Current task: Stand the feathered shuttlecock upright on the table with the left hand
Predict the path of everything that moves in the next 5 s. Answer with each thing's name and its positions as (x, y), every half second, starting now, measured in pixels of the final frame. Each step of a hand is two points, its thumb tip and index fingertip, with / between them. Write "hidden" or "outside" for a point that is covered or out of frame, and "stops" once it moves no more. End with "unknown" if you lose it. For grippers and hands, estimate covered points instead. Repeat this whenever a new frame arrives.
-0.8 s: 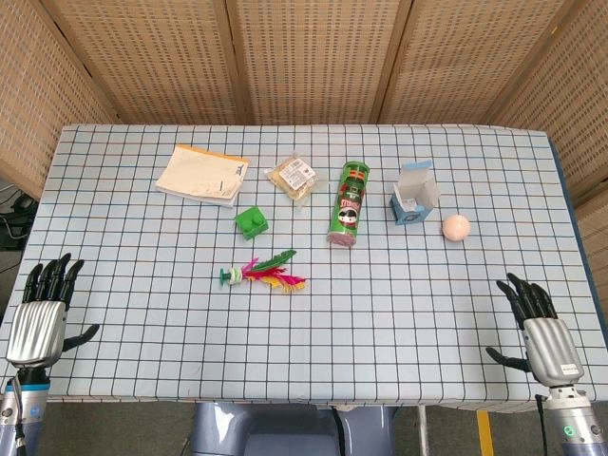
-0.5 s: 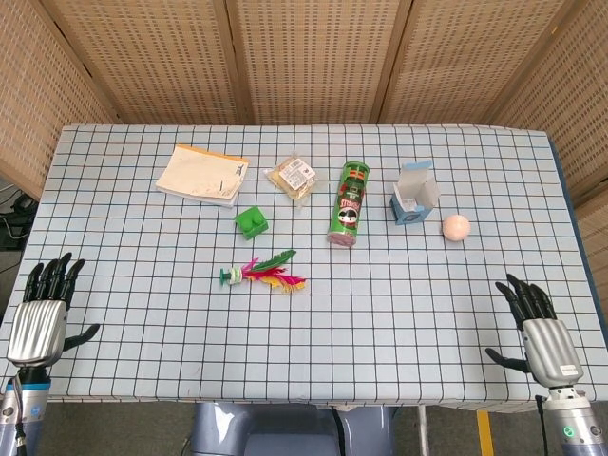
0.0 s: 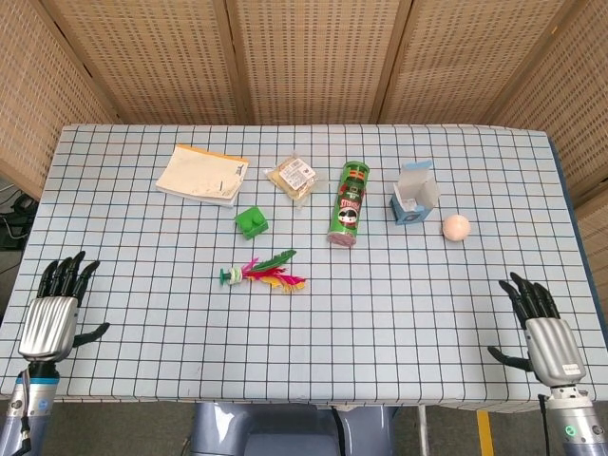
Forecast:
colorful feathered shuttlecock: (262, 273) (262, 273) (262, 273) (262, 273) (262, 273) (262, 273) (262, 273) (260, 272) (250, 269) (237, 257) (223, 254)
left robot hand: (108, 324)/(99, 262) (169, 294)/(176, 252) (250, 280)/(260, 251) (279, 284)/(292, 256) (289, 285)/(301, 263) (296, 284)/(306, 268) (297, 281)/(305, 269) (291, 276)/(300, 265) (279, 265)/(286, 253) (247, 250)/(253, 237) (215, 241)/(219, 231)
right robot hand: (488, 348)/(499, 280) (492, 344)/(504, 278) (500, 341)/(514, 276) (503, 339)/(519, 275) (504, 338)/(522, 273) (505, 337)/(524, 272) (507, 336)/(526, 271) (506, 336)/(526, 271) (503, 336)/(522, 272) stops

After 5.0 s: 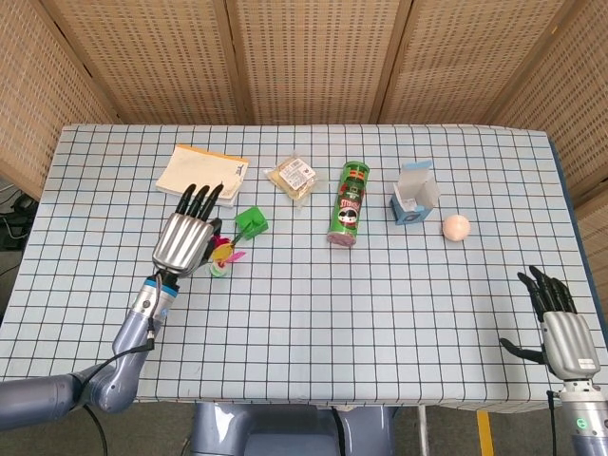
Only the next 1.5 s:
colorful feathered shuttlecock: (223, 254) (206, 250) (204, 255) (201, 259)
left robot hand: (215, 241)/(219, 231) (195, 238)/(199, 228) (187, 255)/(198, 224) (181, 269)/(198, 220)

